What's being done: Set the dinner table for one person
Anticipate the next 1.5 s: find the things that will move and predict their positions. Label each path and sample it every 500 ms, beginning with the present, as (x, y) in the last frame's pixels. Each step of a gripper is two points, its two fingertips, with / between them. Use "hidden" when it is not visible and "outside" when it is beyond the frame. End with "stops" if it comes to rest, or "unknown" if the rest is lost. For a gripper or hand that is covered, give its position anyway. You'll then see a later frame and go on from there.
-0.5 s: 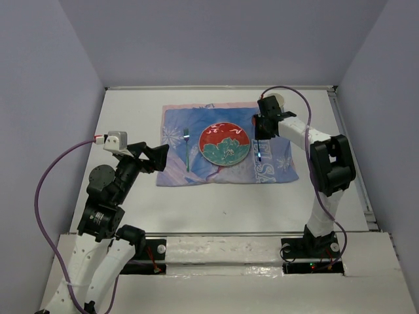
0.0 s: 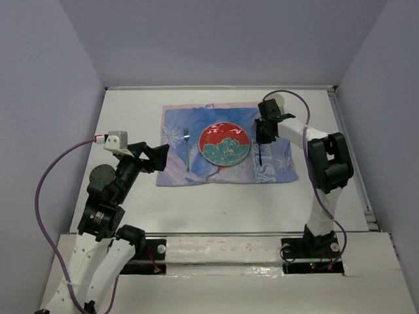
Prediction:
robot's left gripper: (146, 142)/(168, 144) (146, 142)/(167, 144) (144, 141)/(166, 142) (135, 133)/(158, 137)
robot's right gripper: (260, 142)/(260, 142) (257, 142)/(263, 142) (263, 125)/(278, 123) (291, 148)/(309, 141)

